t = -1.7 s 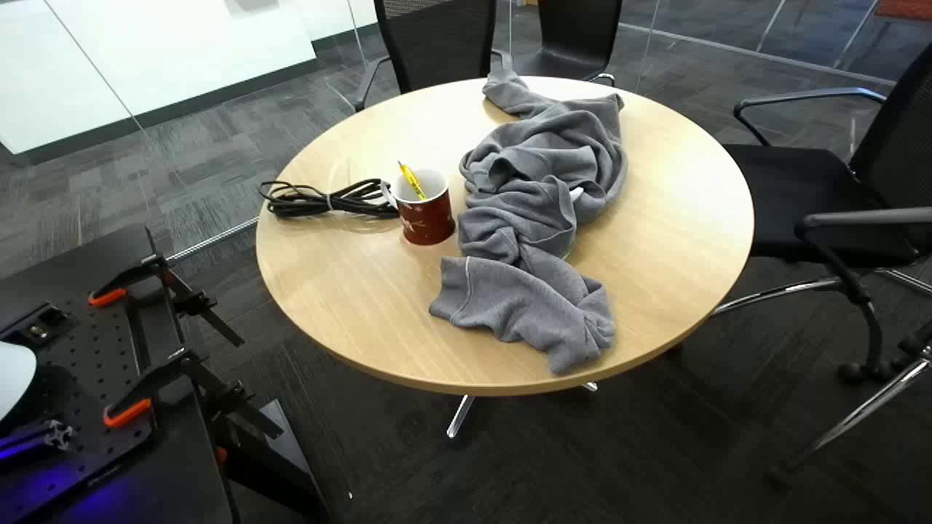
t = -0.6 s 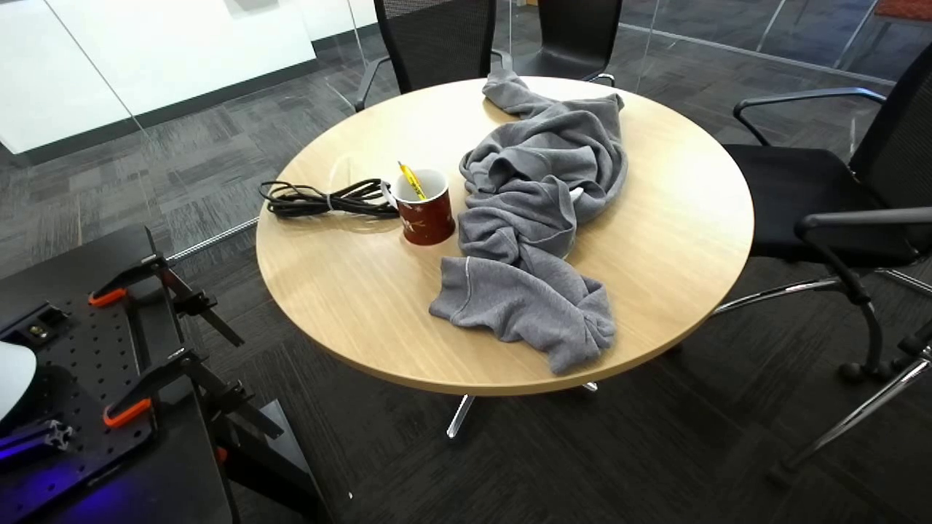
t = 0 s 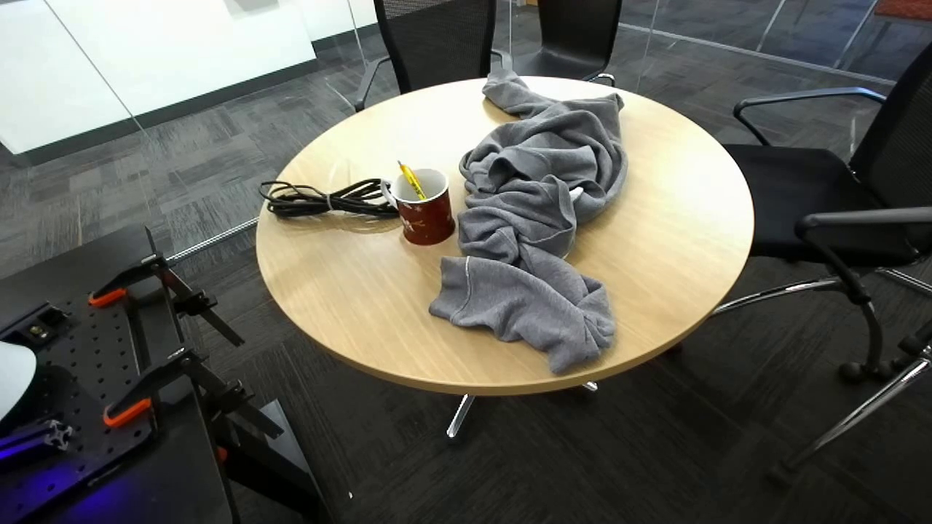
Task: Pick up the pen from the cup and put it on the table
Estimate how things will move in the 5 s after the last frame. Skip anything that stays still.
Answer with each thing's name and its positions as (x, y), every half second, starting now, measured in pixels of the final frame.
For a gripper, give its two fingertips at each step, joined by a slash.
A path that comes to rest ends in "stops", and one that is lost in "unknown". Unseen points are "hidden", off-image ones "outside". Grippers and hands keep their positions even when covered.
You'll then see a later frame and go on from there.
gripper: outside outside outside outside outside outside (340, 1)/outside (342, 15)/(262, 10) (355, 29)/(279, 29) (382, 80)/(316, 96) (386, 104)/(325, 125)

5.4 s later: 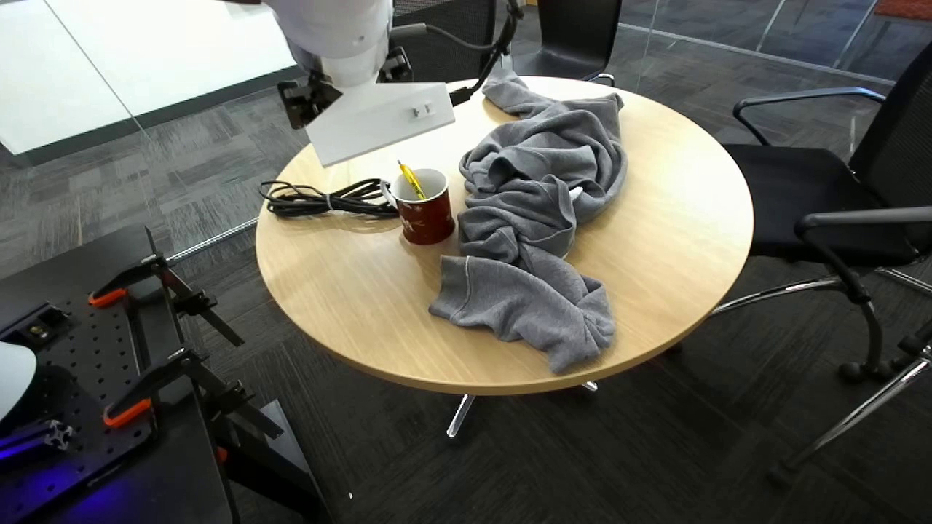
gripper: (385, 109)/(325, 130) (378, 131)/(321, 153) (387, 151)/(333, 176) (406, 151)/(354, 176) (414, 158)/(376, 178) (419, 164)/(392, 179) (426, 167)/(401, 181) (421, 175)/(397, 187) (418, 180)/(397, 190) (420, 178)/(401, 187) (417, 181)/(409, 185)

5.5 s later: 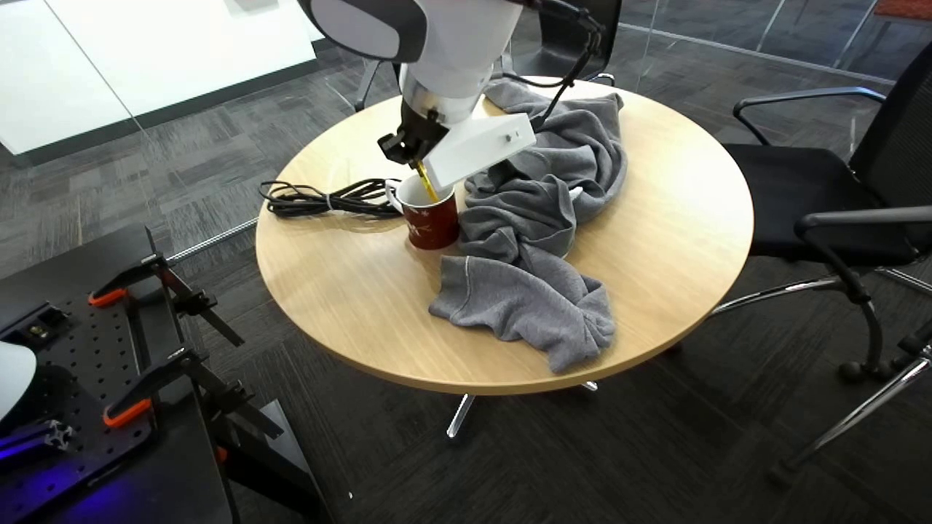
yellow pen: (428, 186) (398, 136) (376, 97) (360, 77) (364, 79) (384, 92) (380, 102) (376, 112) (381, 130) (388, 151) (390, 169)
gripper: (421, 163)/(413, 167) (389, 105)/(380, 109) (365, 68)/(356, 73) (354, 56)/(345, 59) (356, 57)/(346, 60) (390, 81)/(382, 83) (386, 104)/(378, 105) (382, 97)/(375, 98) (389, 116)/(382, 117) (398, 135)/(391, 136) (410, 135)/(386, 137)

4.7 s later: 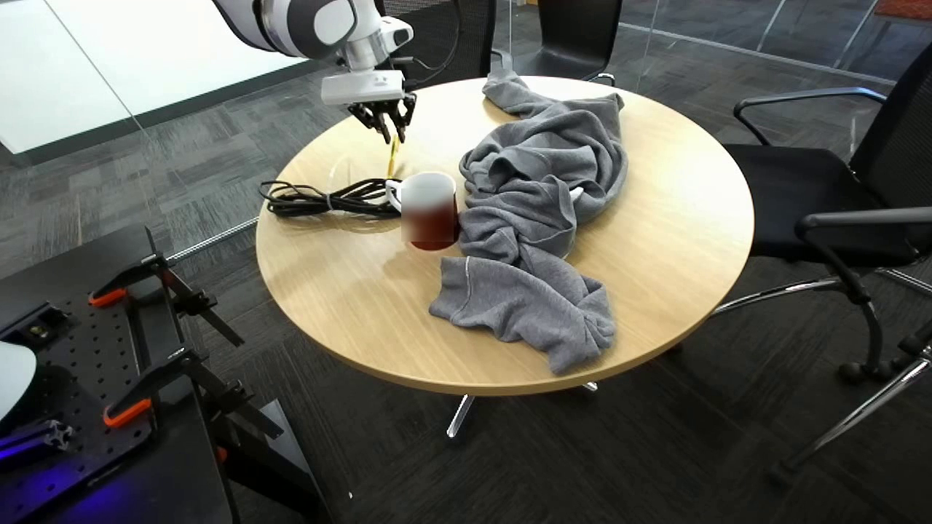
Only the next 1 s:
gripper: (402, 140)/(390, 141) (416, 121)/(381, 126) (400, 84)/(359, 96)

